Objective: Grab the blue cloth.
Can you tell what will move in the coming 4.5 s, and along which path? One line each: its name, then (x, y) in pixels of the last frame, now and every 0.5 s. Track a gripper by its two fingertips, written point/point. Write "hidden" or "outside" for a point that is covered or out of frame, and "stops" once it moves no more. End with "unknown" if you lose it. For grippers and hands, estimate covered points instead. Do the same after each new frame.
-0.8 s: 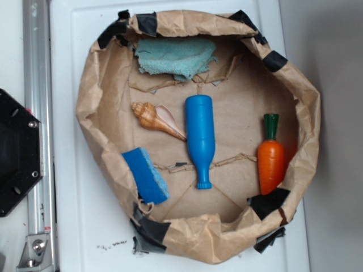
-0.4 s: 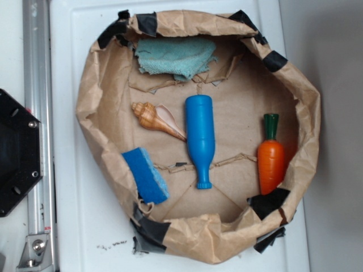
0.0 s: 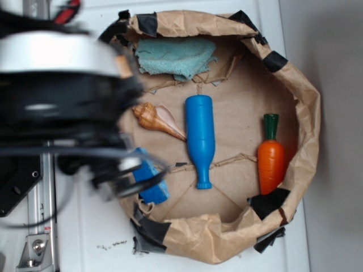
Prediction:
light blue cloth: (175, 57) (175, 57) hidden hidden (175, 57) (175, 57) (178, 56) (180, 56) (198, 59) (234, 129)
blue plastic bottle: (201, 137) (201, 137) (198, 138) (216, 132) (227, 127) (224, 129) (228, 130) stops
black robot gripper: (122, 170)/(125, 85) (179, 113)/(174, 45) (194, 90)/(181, 33) (190, 84)/(167, 34) (191, 84)/(164, 35) (199, 80)/(175, 32) (187, 76)/(167, 40) (183, 65)/(174, 50) (192, 72)/(186, 62) (213, 127)/(210, 116)

